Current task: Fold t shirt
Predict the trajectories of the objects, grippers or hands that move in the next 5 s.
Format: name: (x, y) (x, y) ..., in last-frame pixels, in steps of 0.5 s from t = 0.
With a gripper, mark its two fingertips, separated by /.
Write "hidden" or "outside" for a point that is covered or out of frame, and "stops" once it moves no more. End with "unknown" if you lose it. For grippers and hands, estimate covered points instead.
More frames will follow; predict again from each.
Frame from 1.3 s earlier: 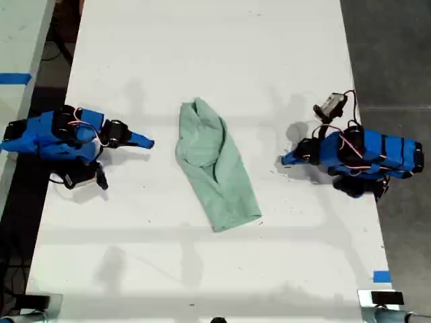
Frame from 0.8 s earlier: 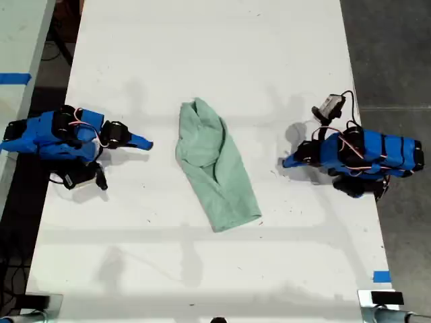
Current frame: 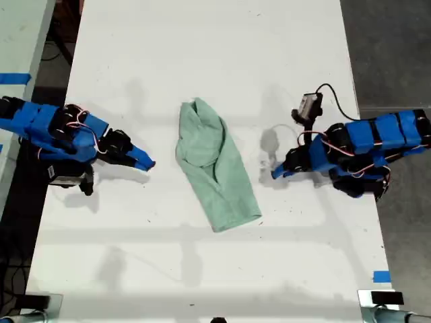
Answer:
light green cloth: (215, 166) (215, 166) (216, 167) (216, 166) (208, 171) (205, 165) (208, 152) (210, 139) stops
robot's left gripper: (151, 168)/(152, 167) (189, 218)/(200, 219) (211, 221)/(221, 220) (219, 220)/(219, 220) (210, 224)/(211, 224) (190, 227)/(191, 227) (198, 180)/(198, 180) (185, 123)/(189, 122) (177, 106)/(186, 103) (131, 120)/(131, 120) (144, 165)/(144, 165)
robot's right gripper: (281, 172)/(286, 173) (260, 191)/(272, 190) (255, 196)/(267, 194) (254, 200)/(267, 198) (234, 217)/(236, 217) (218, 222)/(220, 222) (198, 155)/(200, 156) (216, 118)/(221, 120) (248, 105)/(268, 112) (278, 136)/(279, 136) (289, 171)/(291, 172)

